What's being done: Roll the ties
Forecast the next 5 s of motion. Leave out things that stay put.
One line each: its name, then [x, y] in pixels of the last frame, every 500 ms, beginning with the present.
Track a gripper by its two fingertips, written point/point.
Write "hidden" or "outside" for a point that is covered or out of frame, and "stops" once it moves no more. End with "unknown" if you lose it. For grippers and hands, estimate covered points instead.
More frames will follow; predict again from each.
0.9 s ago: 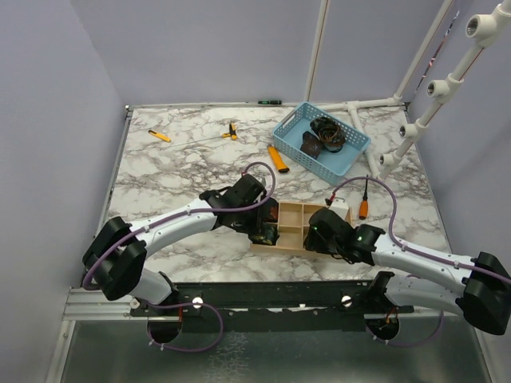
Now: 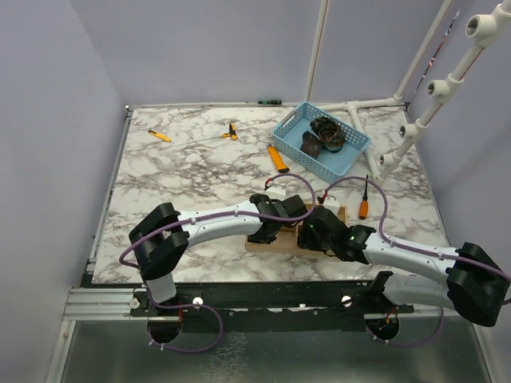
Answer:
wooden compartment tray: [296, 229] [295, 231] [295, 234] [294, 234] [294, 234] [294, 233] [289, 228] [285, 222] stops
rolled blue and yellow patterned tie: hidden hidden [258, 245] [257, 244] [257, 244] [257, 244] [252, 237] [250, 232] stops
rolled dark red patterned tie: hidden hidden hidden hidden hidden [255, 219] [249, 213] [246, 208] stops
robot's left gripper: [254, 233]/[262, 235] [251, 232]/[271, 238] [251, 225]/[270, 229] [257, 240]/[263, 241] [257, 238]/[269, 239] [225, 213]/[248, 214] [213, 213]/[235, 211] [209, 211]/[235, 210] [206, 205]/[236, 204] [201, 209]/[229, 197] [189, 187]/[217, 177]
robot's right gripper: [296, 241]/[307, 242] [297, 241]/[308, 243] [299, 243]/[313, 244] [296, 245]/[311, 245] [301, 236]/[316, 237] [291, 241]/[303, 239] [286, 238]/[290, 238] [275, 221]/[288, 221] [294, 196]/[318, 194] [321, 190]/[344, 194] [311, 201]/[336, 205]

